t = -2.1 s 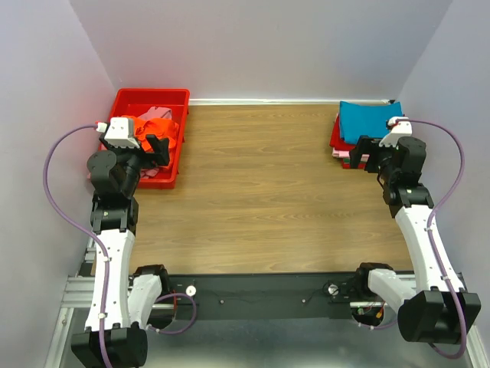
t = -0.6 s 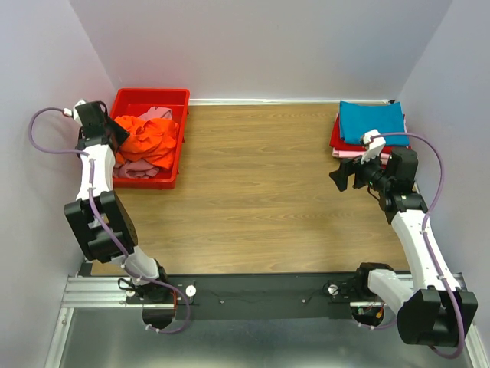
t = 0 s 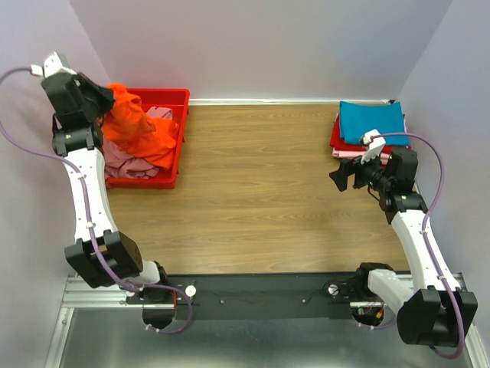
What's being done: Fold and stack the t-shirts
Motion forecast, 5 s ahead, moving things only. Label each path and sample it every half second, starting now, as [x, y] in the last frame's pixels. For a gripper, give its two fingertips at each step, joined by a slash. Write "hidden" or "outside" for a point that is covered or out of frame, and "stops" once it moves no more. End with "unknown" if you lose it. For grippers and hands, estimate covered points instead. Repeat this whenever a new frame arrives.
orange t-shirt: [139, 130] [171, 81] [197, 119] [222, 158] [242, 189] [242, 189] [243, 189] [244, 189] [237, 188] [236, 188] [249, 164]
robot's left gripper: [110, 90]/[110, 90] [149, 22]/[149, 22] [204, 48]/[204, 48] [218, 126]/[233, 130] [209, 163]/[227, 168] [237, 195]/[248, 194] [250, 193]/[250, 193] [234, 164]/[234, 164] [210, 161]/[210, 161] [206, 164]/[206, 164] [205, 78]/[205, 78]
robot's right gripper: [331, 173]/[353, 163] [331, 173]/[353, 163] [332, 174]/[354, 164] [329, 179]/[350, 167] [298, 212]/[303, 193] [282, 199]/[287, 185] [280, 197]/[287, 185] [266, 194]/[272, 184] [257, 200]/[263, 191] [259, 190]/[259, 190] [284, 81]/[284, 81]

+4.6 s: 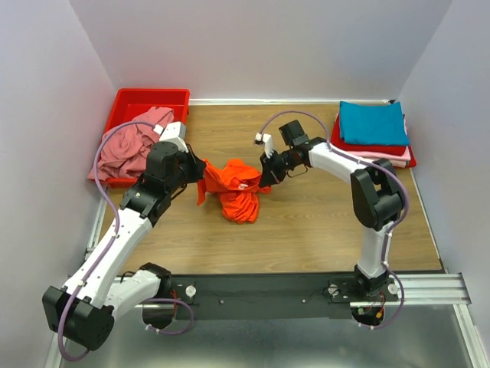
orange t-shirt: [236, 188] [252, 159] [268, 129] [272, 190] [272, 190] stops
robot's left gripper: [204, 163]/[204, 163] [200, 36]/[200, 36] [219, 118]/[219, 118] [218, 201]/[229, 209] [230, 212]/[244, 214] [241, 226]/[256, 228] [246, 221]/[246, 221] [235, 242]/[235, 242] [220, 243]/[236, 240] [224, 189]/[247, 190] [234, 156]/[254, 158]
robot's right gripper: [260, 185]/[260, 185] [300, 51]/[300, 51] [330, 107]/[330, 107] [338, 203]/[356, 183] [312, 205]/[325, 190] [304, 208]/[313, 197] [305, 207]/[314, 194] [306, 205]/[315, 192] [319, 197]/[337, 187] [331, 192]/[343, 188] [338, 180]/[338, 180]

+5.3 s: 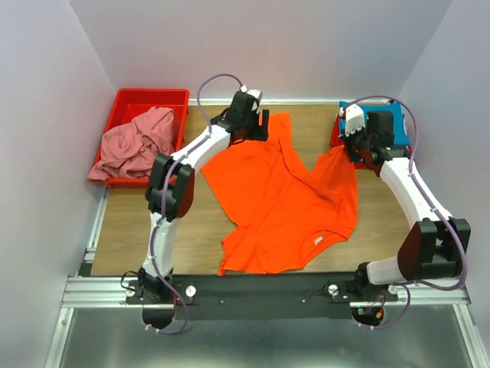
orange t-shirt: [276, 194] [277, 199] [279, 205] [272, 214] [269, 215] [270, 215] [271, 215] [272, 213] [272, 212] [272, 212] [266, 178]
robot's left gripper: [247, 134]/[265, 136] [228, 171]/[244, 172] [219, 216]/[234, 215] [229, 240]/[245, 236] [190, 186]/[207, 180] [180, 180]/[196, 178] [182, 179]/[195, 178] [185, 173]/[196, 173] [194, 171]/[197, 171] [197, 172]/[197, 172] [180, 133]/[180, 133]
robot's right gripper: [346, 150]/[346, 150] [343, 133]/[343, 133] [333, 122]/[333, 122] [304, 117]/[304, 117] [305, 118]/[305, 118] [315, 120]/[315, 120] [324, 121]/[324, 121] [327, 123]/[327, 123] [327, 123]/[327, 123] [326, 122]/[326, 122] [336, 84]/[336, 84]

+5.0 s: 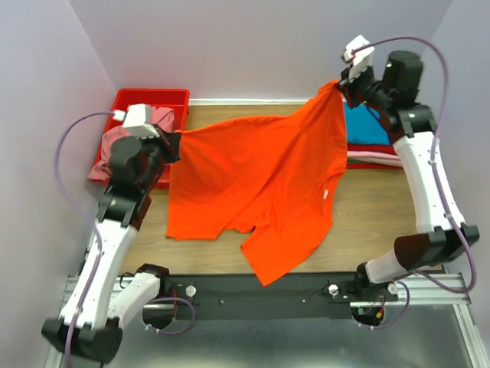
orange t-shirt: [266, 178] [258, 140] [274, 166] [270, 190] [261, 189] [265, 182] [276, 178] [282, 181] [269, 205] [256, 194] [256, 195]
robot's left gripper: [180, 133]/[180, 133] [125, 133]/[125, 133] [121, 142]/[121, 142] [172, 175]/[172, 175] [173, 179]/[173, 179] [160, 144]/[160, 144] [104, 151]/[104, 151] [135, 145]/[135, 145] [174, 175]/[174, 175] [172, 179]/[172, 179] [160, 178]/[168, 172]
robot's right gripper: [336, 84]/[336, 84] [422, 20]/[422, 20] [426, 10]/[426, 10] [295, 86]/[295, 86] [283, 113]/[283, 113] [305, 71]/[305, 71] [460, 10]/[460, 10] [379, 26]/[379, 26] [290, 99]/[290, 99] [279, 103]/[279, 103] [259, 101]/[275, 88]

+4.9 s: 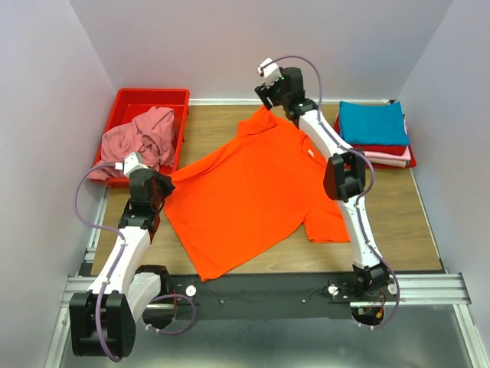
orange t-shirt: [256, 195] [256, 195] [256, 195] [259, 196] [263, 197] [266, 199] [267, 199] [276, 207] [279, 213] [281, 217] [281, 217]
robot's left gripper: [167, 178]/[168, 177] [156, 170]/[168, 163] [173, 172]/[186, 169] [176, 175]/[189, 173] [220, 223]/[230, 224] [226, 275]/[238, 280] [229, 271]/[231, 273] [235, 286]/[235, 286] [244, 291]/[253, 299] [215, 216]/[225, 217] [208, 214]/[216, 215]
robot's right gripper: [261, 98]/[275, 85] [306, 134]/[323, 121] [338, 192]/[350, 187] [345, 202]/[345, 202] [352, 209]/[353, 209] [354, 209]/[355, 209] [355, 209]/[356, 209] [363, 216]/[363, 216] [366, 220]/[376, 213] [329, 189]/[336, 182] [317, 186]/[323, 180]

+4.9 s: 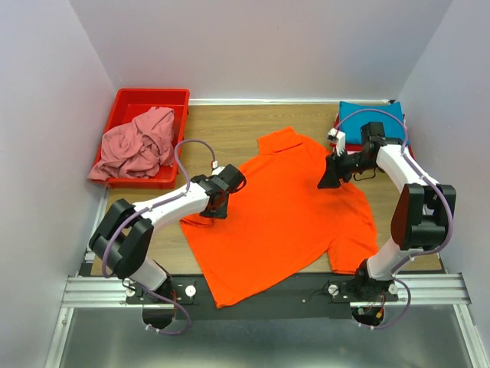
robot's left gripper: [209, 215]/[217, 216] [208, 216]/[216, 217] [209, 221]/[210, 221] [208, 215]/[208, 215] [205, 206]/[205, 206] [202, 200]/[202, 200] [192, 191]/[192, 191] [187, 184]/[187, 184] stops
robot's right gripper: [318, 186]/[323, 180] [317, 187]/[323, 181] [317, 187]/[323, 181] [315, 171]/[321, 165] [291, 132]/[298, 127] [288, 134]/[295, 130] [286, 132]/[289, 131] [288, 126]/[288, 126] [287, 121]/[287, 121] [288, 109]/[289, 109] [290, 116]/[291, 116]

